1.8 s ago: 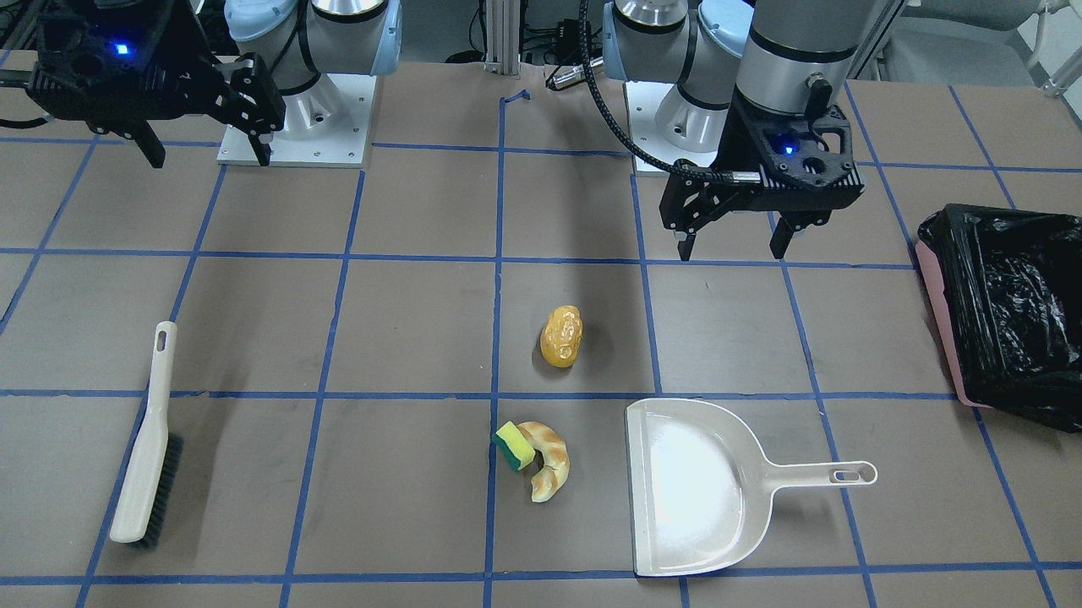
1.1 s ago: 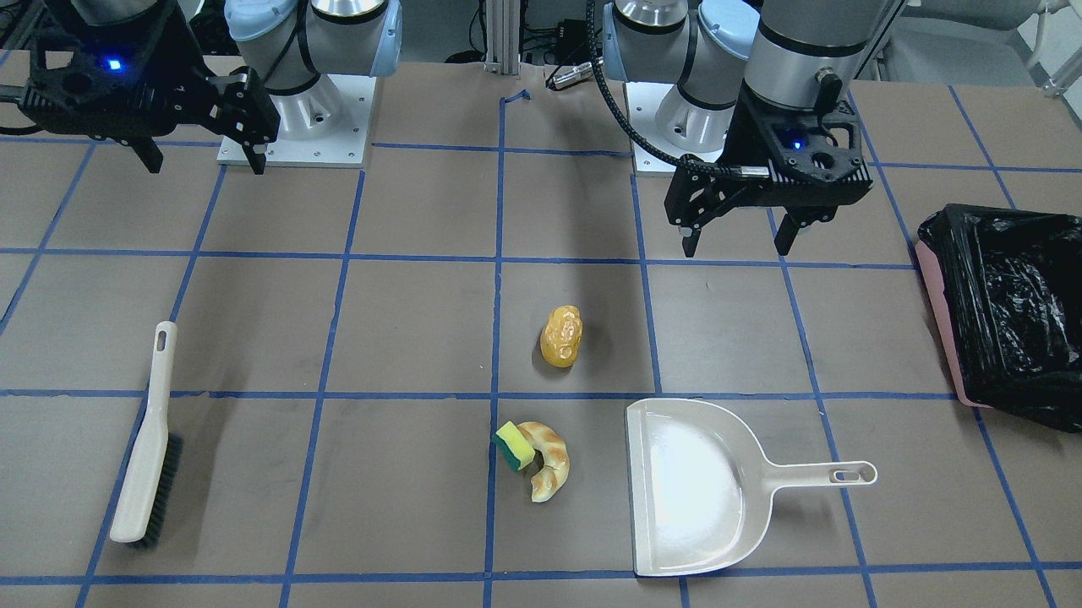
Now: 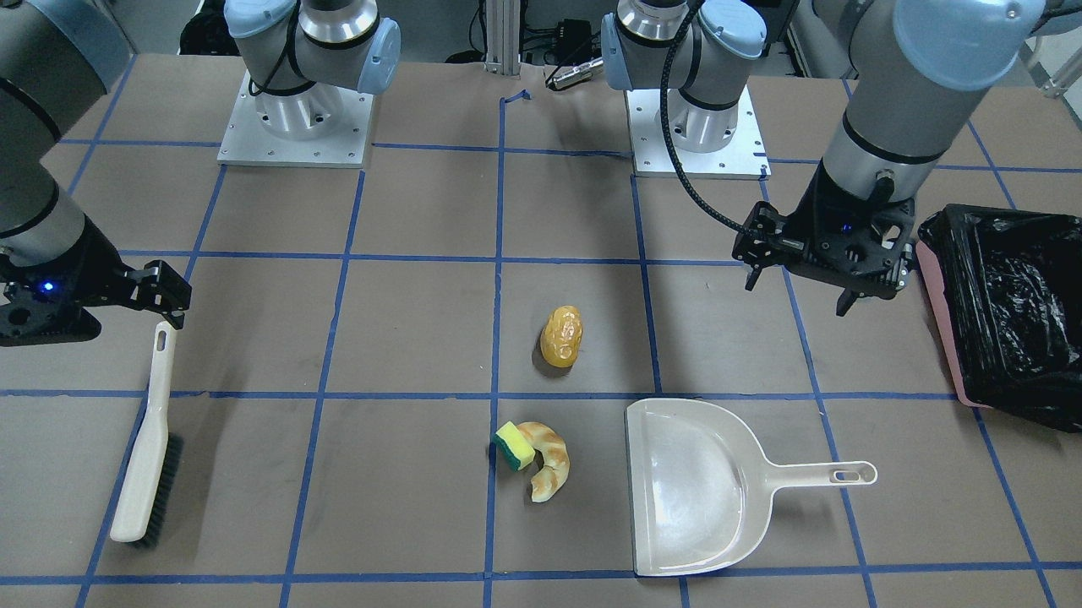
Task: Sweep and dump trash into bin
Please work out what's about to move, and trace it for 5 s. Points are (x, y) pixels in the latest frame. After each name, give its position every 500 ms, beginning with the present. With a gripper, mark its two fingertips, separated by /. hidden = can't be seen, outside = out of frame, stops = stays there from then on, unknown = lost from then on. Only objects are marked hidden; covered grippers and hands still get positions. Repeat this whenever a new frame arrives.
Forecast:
white hand brush: (145, 443) (145, 443) (145, 443) (145, 443) (145, 443) (157, 443) (178, 443) (199, 443) (261, 442) (368, 439) (429, 437)
robot's left gripper: (830, 312)/(748, 288) (828, 391)/(758, 346) (853, 453)/(808, 390) (848, 488)/(818, 421) (843, 515)/(817, 448) (827, 512)/(804, 448) (817, 509)/(799, 453) (816, 492)/(808, 468) stops
robot's right gripper: (179, 323)/(98, 329) (181, 352)/(107, 356) (192, 365)/(125, 368) (198, 366)/(139, 369) (195, 365)/(149, 368) (183, 367)/(165, 368) (173, 367)/(154, 368) (186, 363)/(166, 362) (302, 354)/(282, 355) (390, 348)/(371, 348) (453, 354)/(435, 354)

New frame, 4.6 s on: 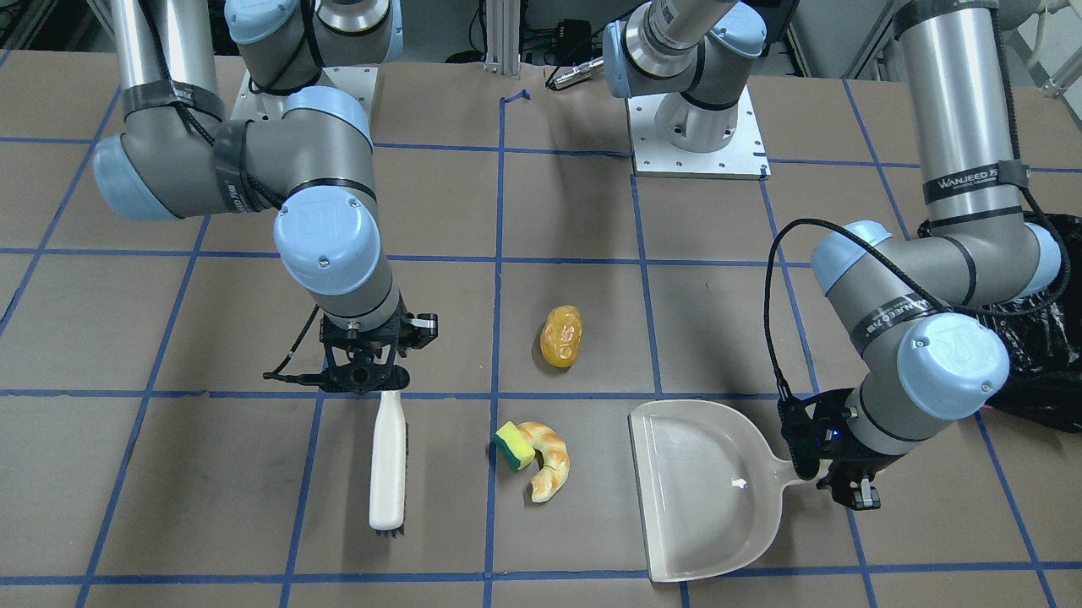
white hand brush: (389, 439) (439, 437) (489, 435) (534, 433) (575, 430) (616, 427) (612, 418) (549, 400) (486, 381) (466, 363) (470, 344)
white dustpan: (735, 488) (734, 487) (733, 487) (733, 487) (734, 488) (735, 489) (734, 486) (730, 479) (727, 471) (726, 435) (726, 385)
yellow-green sponge: (514, 446) (527, 445) (541, 445) (570, 448) (615, 456) (659, 463) (684, 464) (681, 457) (679, 449) (679, 415) (680, 367)
croissant: (546, 461) (554, 461) (561, 461) (585, 469) (627, 487) (668, 504) (690, 510) (685, 501) (681, 493) (680, 457) (682, 407)
robot's left gripper: (818, 487)/(811, 463) (814, 485)/(808, 461) (817, 486)/(810, 462) (817, 487)/(810, 462) (821, 487)/(814, 462) (823, 486)/(815, 461) (820, 488)/(813, 463) (817, 480)/(810, 455) (813, 471)/(807, 447) (805, 447)/(800, 424) (800, 386)/(796, 364)
robot's right gripper: (403, 349)/(384, 350) (462, 355)/(444, 354) (509, 357)/(492, 356) (575, 363)/(558, 360) (653, 373)/(636, 370) (665, 350)/(648, 347) (624, 337)/(606, 334) (564, 334)/(544, 330) (503, 297)/(484, 294) (486, 280)/(466, 277) (488, 268)/(469, 264)

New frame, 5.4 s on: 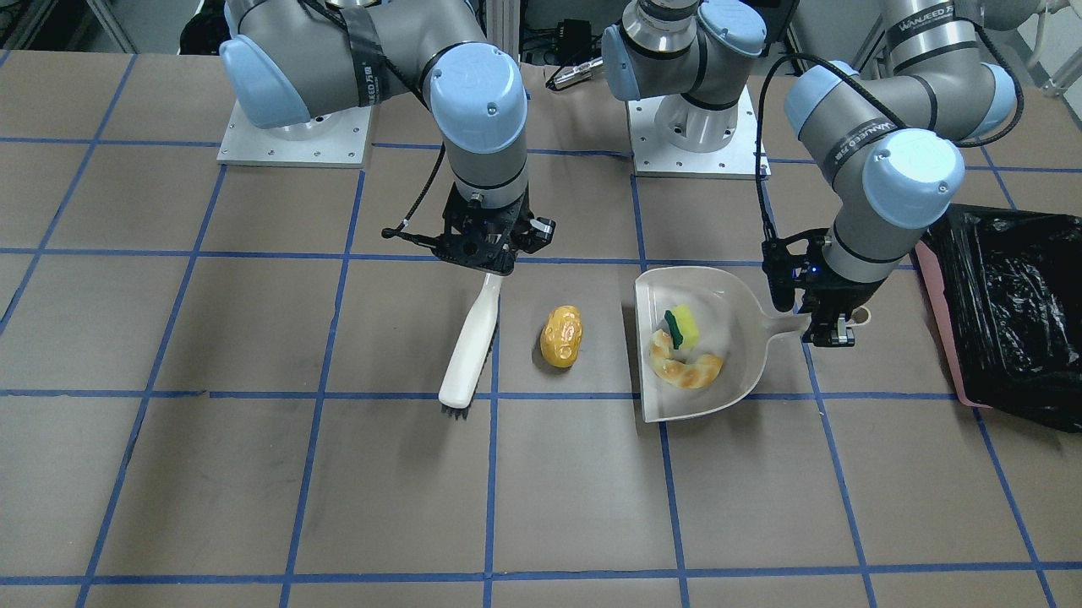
white hand brush: (473, 328) (498, 319) (510, 320) (520, 322) (527, 324) (532, 326) (568, 335) (604, 344) (630, 351) (616, 350) (602, 349)
yellow-brown potato: (561, 336) (561, 336) (561, 336) (561, 336) (564, 336) (568, 336) (603, 346) (638, 357) (665, 365) (657, 365) (650, 366)
yellow-green sponge: (681, 326) (683, 332) (678, 333) (672, 334) (668, 334) (664, 334) (679, 339) (693, 343) (705, 346) stops
croissant: (683, 363) (686, 369) (681, 371) (675, 371) (670, 371) (666, 370) (678, 375) (690, 381) stops
robot's left gripper: (805, 342)/(800, 322) (807, 342)/(802, 322) (805, 354)/(800, 333) (795, 350)/(791, 330) (789, 348)/(784, 328) stops
robot's right gripper: (513, 253)/(496, 249) (535, 254)/(519, 250) (544, 254)/(528, 251) (549, 258)/(533, 256) (551, 261)/(535, 258) (559, 262)/(543, 260) (593, 272)/(578, 269) (650, 290)/(634, 286) (664, 292)/(648, 288) (649, 294)/(633, 290) (628, 292)/(612, 288)

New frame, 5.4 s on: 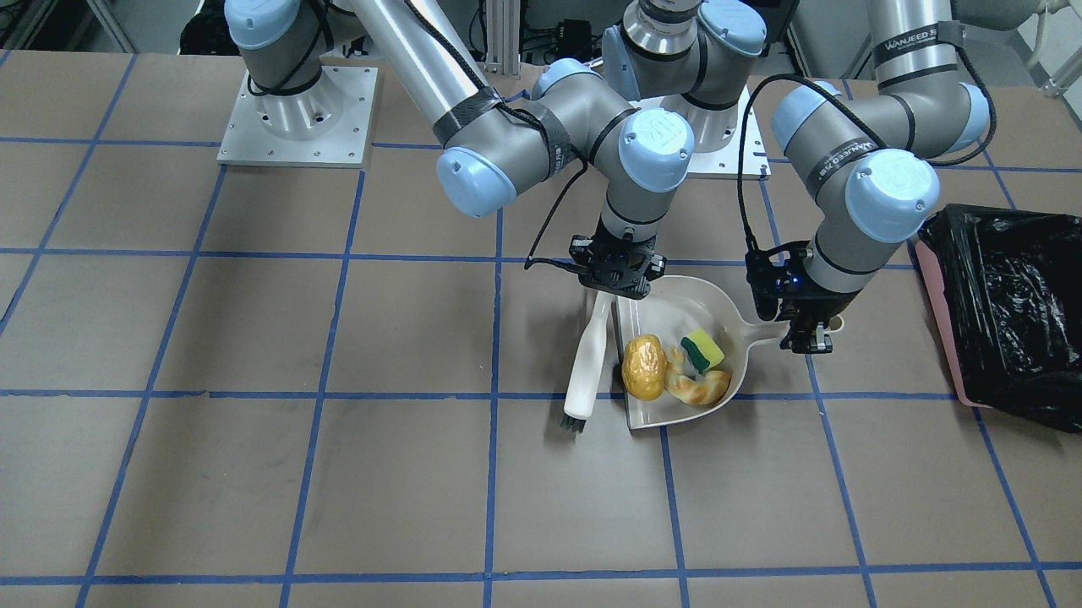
white hand brush: (590, 348) (519, 343) (448, 338) (342, 357) (200, 399) (129, 425) (118, 438) (111, 446) (114, 446) (119, 445) (125, 444)
white dustpan: (708, 350) (757, 341) (806, 332) (884, 307) (992, 266) (1051, 243) (1067, 237) (1079, 232) (1079, 230) (1073, 243) (1065, 265)
yellow-brown potato: (644, 367) (701, 362) (759, 358) (856, 338) (994, 301) hidden hidden hidden (1011, 356) stops
yellow-green sponge: (702, 350) (754, 342) (807, 335) (892, 307) (1010, 260) hidden hidden hidden (1026, 277) hidden hidden
croissant: (695, 382) (751, 376) (807, 371) (887, 340) (991, 281) hidden hidden hidden (1019, 328) hidden hidden
robot's left gripper: (782, 348)/(777, 328) (785, 350)/(779, 331) (843, 343)/(834, 322) (987, 299)/(973, 278) outside outside outside outside outside outside outside
robot's right gripper: (614, 287)/(599, 283) (582, 279)/(565, 275) (504, 262)/(485, 259) (365, 267)/(343, 265) (212, 317)/(190, 316) (165, 351)/(144, 351) (142, 368)/(121, 367) (146, 370)/(126, 370) stops

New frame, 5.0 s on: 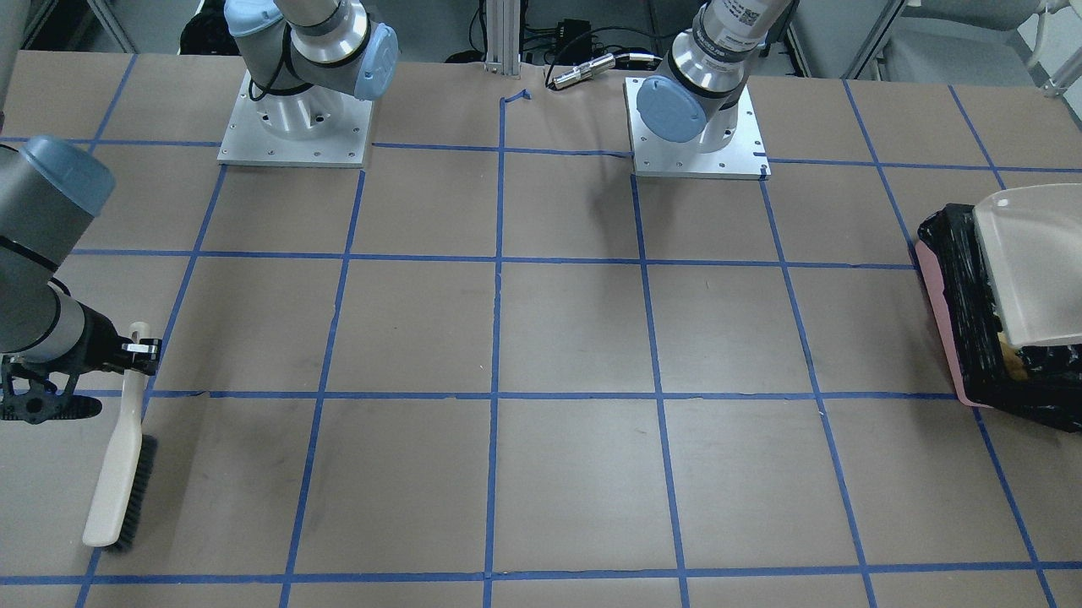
white dustpan: (1065, 265) (935, 302) (804, 339) (726, 334) (702, 327) (697, 326) stops
robot's left gripper: outside (1052, 351)/(1043, 327) (846, 363)/(843, 340) (788, 344)/(786, 323) (764, 329)/(760, 309) (757, 321)/(754, 302) (760, 329)/(754, 296) (778, 330)/(766, 288) (775, 314)/(760, 268) (767, 324)/(754, 274) (765, 335)/(753, 282)
robot's right gripper: (153, 369)/(134, 369) (155, 368)/(136, 368) (157, 368)/(135, 368) (165, 366)/(126, 366) (155, 363)/(101, 363) (126, 322)/(49, 318) (186, 264)/(97, 260) (275, 244)/(187, 248) (307, 228)/(221, 238) (297, 228)/(212, 235) (291, 224)/(205, 229)

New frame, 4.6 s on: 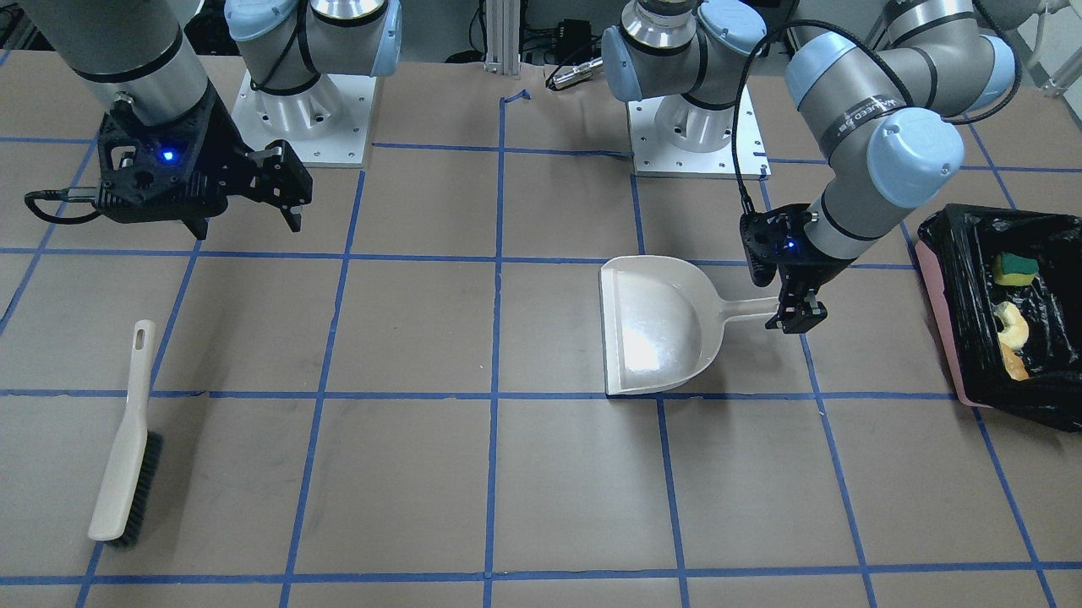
white dustpan: (690, 324) (690, 324) (690, 324) (693, 331) (712, 352) (730, 390) (723, 459) (721, 473) stops
robot's left gripper: (767, 326)/(755, 277) (767, 335)/(754, 281) (774, 338)/(760, 285) (768, 329)/(762, 303) (803, 344)/(796, 324) (833, 406)/(825, 383) (818, 465)/(811, 442) (826, 475)/(814, 438) (824, 409)/(788, 342) (797, 257)/(730, 207) (762, 174)/(681, 155)

